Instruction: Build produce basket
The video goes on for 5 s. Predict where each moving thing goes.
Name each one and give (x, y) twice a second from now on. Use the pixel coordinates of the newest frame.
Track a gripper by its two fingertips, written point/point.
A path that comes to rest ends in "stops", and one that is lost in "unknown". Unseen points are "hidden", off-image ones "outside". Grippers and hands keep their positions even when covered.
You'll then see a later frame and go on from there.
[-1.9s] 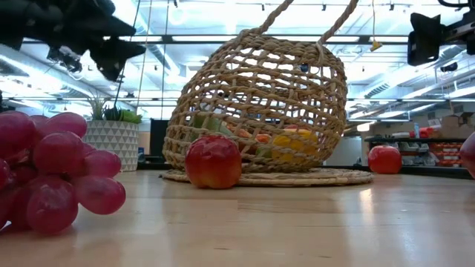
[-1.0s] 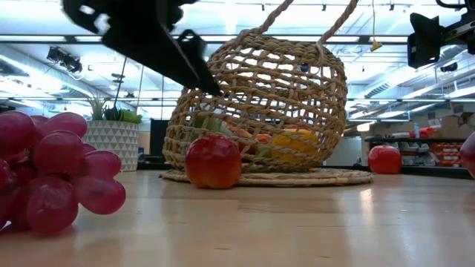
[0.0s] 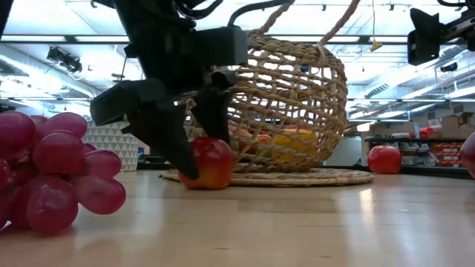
small red-yellow apple: (206, 162) (195, 162) (203, 66) (209, 8) (215, 7) (224, 3) hidden hidden hidden hidden (261, 6)
robot's left gripper: (226, 152)/(198, 177) (213, 155)/(189, 174) (217, 38)/(200, 30) (217, 3)/(205, 12) outside/(206, 19) outside/(212, 18) outside/(234, 2) outside outside outside (260, 10)/outside

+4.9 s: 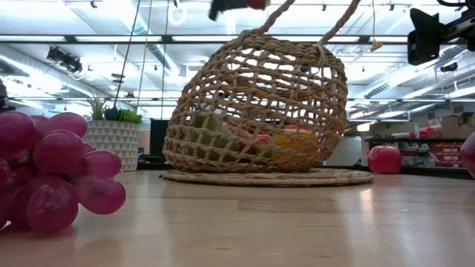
small red-yellow apple: (255, 0) (284, 31) (278, 77) (279, 94) (283, 91) (287, 89) (278, 112) (269, 129) stops
robot's left gripper: (252, 2)/outside (280, 27)/(289, 29) (291, 74)/(279, 92) (284, 85)/(275, 101) (285, 79)/(280, 96) (288, 74)/(287, 91) (291, 72)/(292, 90) (287, 52)/(288, 72) outside outside outside

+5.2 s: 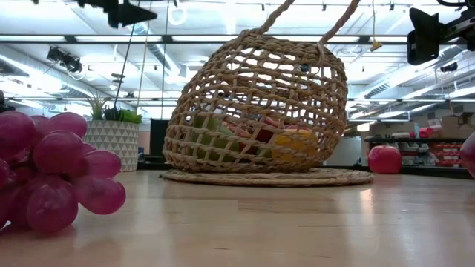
robot's left gripper: (156, 14)/outside (157, 47)/(155, 28) (147, 77)/(144, 64) (142, 99)/(140, 90) (142, 97)/(138, 95) stops
robot's right gripper: outside/(411, 12) outside/(411, 12) outside/(411, 12) outside/(411, 12) outside/(411, 12) outside outside outside outside (418, 33)/(397, 60) (462, 76)/(425, 98)

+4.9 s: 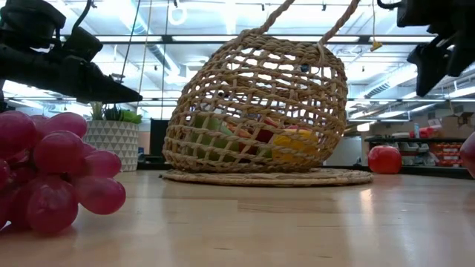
robot's right gripper: (451, 76)/(421, 96) (466, 90)/(434, 110) outside/(466, 133) outside outside outside outside/(473, 150) outside (462, 133)/(431, 135) outside/(441, 85) outside/(441, 97)

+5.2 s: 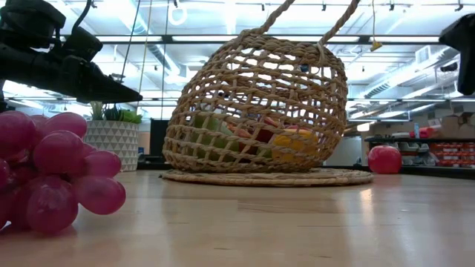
large red pomegranate: hidden hidden hidden hidden (461, 79) (443, 10) hidden hidden hidden (283, 9) (281, 13)
robot's right gripper: outside/(465, 94) outside outside outside/(470, 157) (457, 86)/(415, 94) outside outside outside outside (266, 12)/(264, 2) (270, 28)/(261, 5)

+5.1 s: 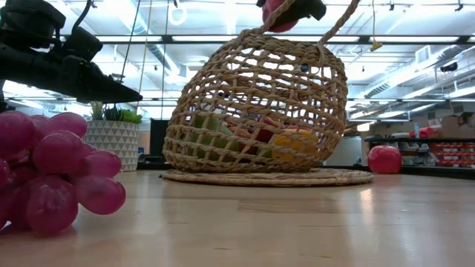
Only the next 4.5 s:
small red-yellow apple: (266, 130) (266, 130) (266, 130) (265, 130) (257, 131) (251, 138) stops
large red pomegranate: (281, 14) (278, 43) (274, 72) (273, 101) (289, 126) (311, 134) stops
robot's right gripper: (268, 29)/(260, 7) (265, 36)/(260, 32) (254, 83)/(247, 79) (257, 100)/(249, 97) (266, 60)/(260, 56) (304, 32)/(310, 35) (340, 78)/(354, 82) (392, 83)/(402, 95) (454, 78)/(463, 95) outside

